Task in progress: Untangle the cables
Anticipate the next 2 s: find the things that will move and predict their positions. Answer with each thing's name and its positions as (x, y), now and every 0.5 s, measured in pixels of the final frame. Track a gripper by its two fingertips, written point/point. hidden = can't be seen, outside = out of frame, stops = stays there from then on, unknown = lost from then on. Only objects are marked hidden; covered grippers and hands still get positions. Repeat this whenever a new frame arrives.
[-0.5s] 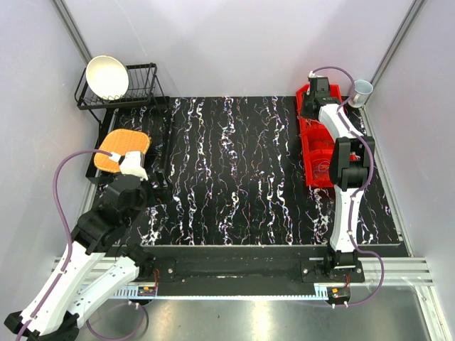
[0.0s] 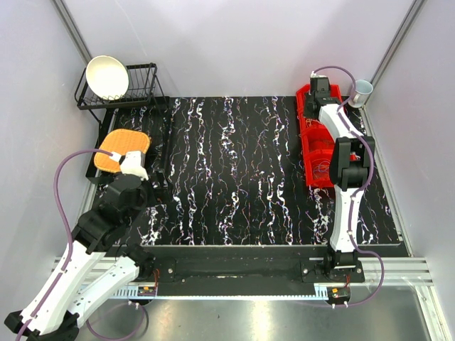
robot's right gripper: (310, 115)/(310, 115) (318, 116)/(318, 116) (309, 109)/(323, 113) (305, 96)/(321, 102) (302, 118)/(319, 127)

